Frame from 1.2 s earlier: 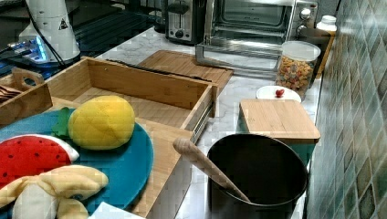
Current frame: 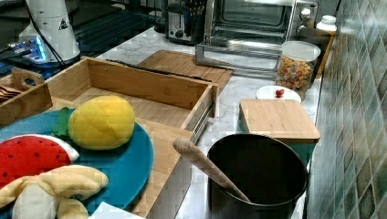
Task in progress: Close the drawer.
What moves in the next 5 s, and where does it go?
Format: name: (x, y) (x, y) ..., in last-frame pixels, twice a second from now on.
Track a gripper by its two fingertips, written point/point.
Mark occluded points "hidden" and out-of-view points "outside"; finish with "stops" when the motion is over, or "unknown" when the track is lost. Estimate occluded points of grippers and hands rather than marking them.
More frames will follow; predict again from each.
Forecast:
wooden drawer with black handle: (128, 102) (128, 102) (128, 102) (128, 102) (127, 103) (125, 104) (124, 106) (115, 115) (100, 133) (85, 151) (85, 151)
black robot gripper: (193, 25)/(197, 25) (182, 41)/(186, 41) (175, 55)/(179, 55) (176, 64)/(181, 64) (175, 69)/(179, 69) (172, 73)/(176, 73) (170, 78)/(173, 78) (163, 87)/(167, 87) (149, 103)/(153, 103) (133, 120)/(137, 120) (132, 120)/(135, 120)

